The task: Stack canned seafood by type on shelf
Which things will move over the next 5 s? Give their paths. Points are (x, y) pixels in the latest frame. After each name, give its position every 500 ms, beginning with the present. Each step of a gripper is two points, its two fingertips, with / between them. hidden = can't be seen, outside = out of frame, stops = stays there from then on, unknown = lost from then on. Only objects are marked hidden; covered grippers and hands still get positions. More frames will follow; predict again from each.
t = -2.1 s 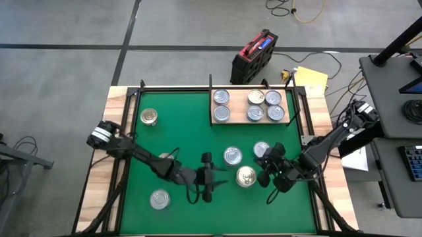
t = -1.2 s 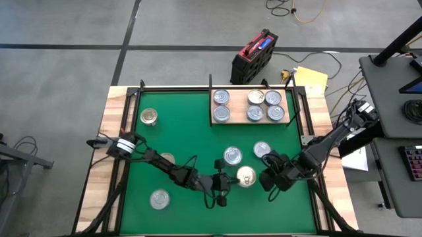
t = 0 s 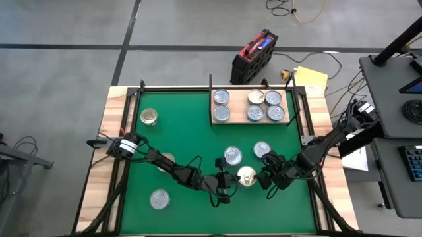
gold-lidded can: (246, 176) (245, 176) (245, 176) (244, 176) (244, 176) (244, 176) (244, 176) (243, 176) (243, 161) (242, 135) (243, 105)
robot's left gripper: (240, 178)/(240, 178) (239, 178)/(239, 178) (239, 179)/(239, 179) (238, 180)/(238, 180) (238, 180)/(238, 180) (238, 180)/(238, 180) (238, 180)/(238, 180) (238, 180)/(238, 180) (234, 176)/(235, 178) (220, 172)/(220, 174) (200, 154)/(201, 156)
robot's right gripper: (255, 176)/(262, 170) (254, 177)/(261, 170) (253, 177)/(260, 170) (252, 177)/(259, 170) (250, 177)/(257, 169) (249, 176)/(256, 168) (246, 179)/(252, 171) (246, 176)/(250, 172) (248, 168)/(251, 165) (245, 136)/(248, 135) (248, 102)/(252, 102)

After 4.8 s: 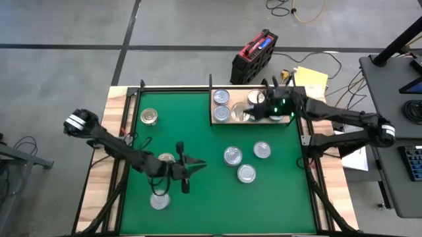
gold-lidded can: (241, 112) (247, 95) (255, 93) stops
robot's left gripper: (206, 163)/(207, 165) (194, 145)/(194, 147) (187, 136)/(188, 138) (181, 130)/(182, 132) (180, 142)/(180, 144) (180, 142)/(181, 144) (179, 135)/(180, 137) stops
robot's right gripper: (244, 111)/(247, 110) (250, 92)/(254, 93) (255, 90)/(260, 91) (256, 91)/(260, 91) (257, 90)/(261, 91) stops

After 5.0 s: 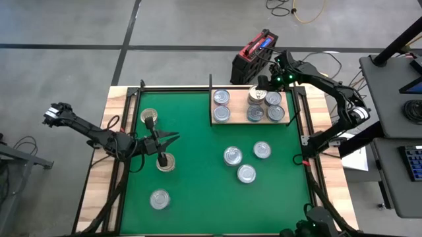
robot's left gripper: (179, 134)/(180, 136) (179, 134)/(180, 136) (179, 134)/(180, 136) (179, 134)/(180, 136) (185, 140)/(185, 142) (195, 148)/(195, 150) (198, 159)/(198, 161) (199, 166)/(200, 168) (204, 170)/(205, 172) (207, 174)/(208, 176) (207, 181)/(207, 183)
robot's right gripper: (255, 89)/(264, 91) (258, 84)/(267, 85) (255, 95)/(261, 90) (246, 127)/(249, 120) (243, 152)/(243, 147) (241, 161)/(241, 159) (241, 168)/(241, 168) (245, 178)/(245, 177) (250, 177)/(250, 177) (250, 177)/(250, 177) (242, 182)/(242, 182)

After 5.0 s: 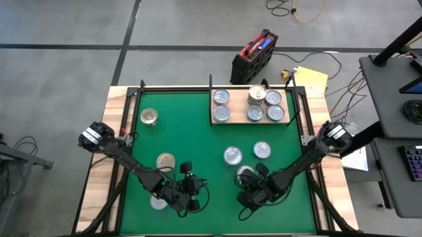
silver can with green label: (246, 174) (245, 174) (245, 174) (245, 174) (241, 179) (237, 182) (237, 182) (234, 183) (229, 186) stops
robot's left gripper: (207, 181)/(207, 183) (208, 183)/(208, 185) (208, 186)/(208, 188) (208, 186)/(209, 188) (209, 186)/(209, 188) (209, 187)/(210, 189) (217, 192)/(217, 194) (218, 193)/(218, 195) (215, 212)/(215, 212) (217, 198)/(217, 198) (215, 184)/(215, 184)
robot's right gripper: (242, 182)/(242, 182) (242, 178)/(242, 178) (246, 178)/(246, 178) (243, 180)/(243, 180) (235, 187)/(235, 187) (236, 186)/(236, 186) (254, 178)/(254, 178) (242, 184)/(242, 184) (249, 183)/(249, 183) stops

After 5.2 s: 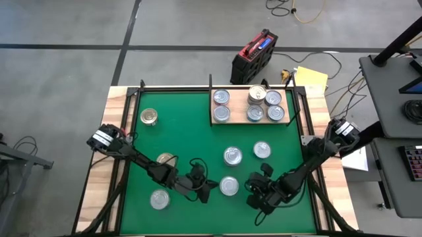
robot's left gripper: (219, 184)/(219, 184) (217, 183)/(219, 185) (216, 182)/(219, 186) (215, 182)/(219, 186) (219, 183)/(223, 187) (217, 184)/(221, 188) (218, 185)/(222, 189) (221, 186)/(226, 191) (225, 184)/(229, 189) (221, 185)/(225, 190) (219, 182)/(224, 188)
robot's right gripper: (246, 183)/(246, 183) (246, 183)/(246, 182) (245, 185)/(246, 185) (242, 188)/(242, 188) (240, 187)/(240, 187) (239, 188)/(239, 188) (237, 189)/(237, 188) (237, 189)/(238, 189) (237, 189)/(237, 189) (237, 189)/(237, 189) (241, 186)/(241, 186)

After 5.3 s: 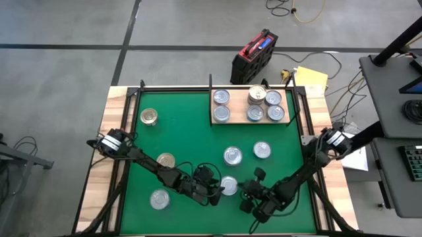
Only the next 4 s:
silver can with green label: (228, 185) (228, 185) (228, 185) (229, 185) (236, 183) stops
robot's right gripper: (238, 185)/(238, 184) (237, 185)/(237, 185) (236, 185)/(236, 185) (237, 187)/(237, 186) (239, 188)/(239, 188) (239, 187)/(239, 187) (239, 190)/(239, 190) (242, 181)/(242, 179) (239, 183)/(240, 173)

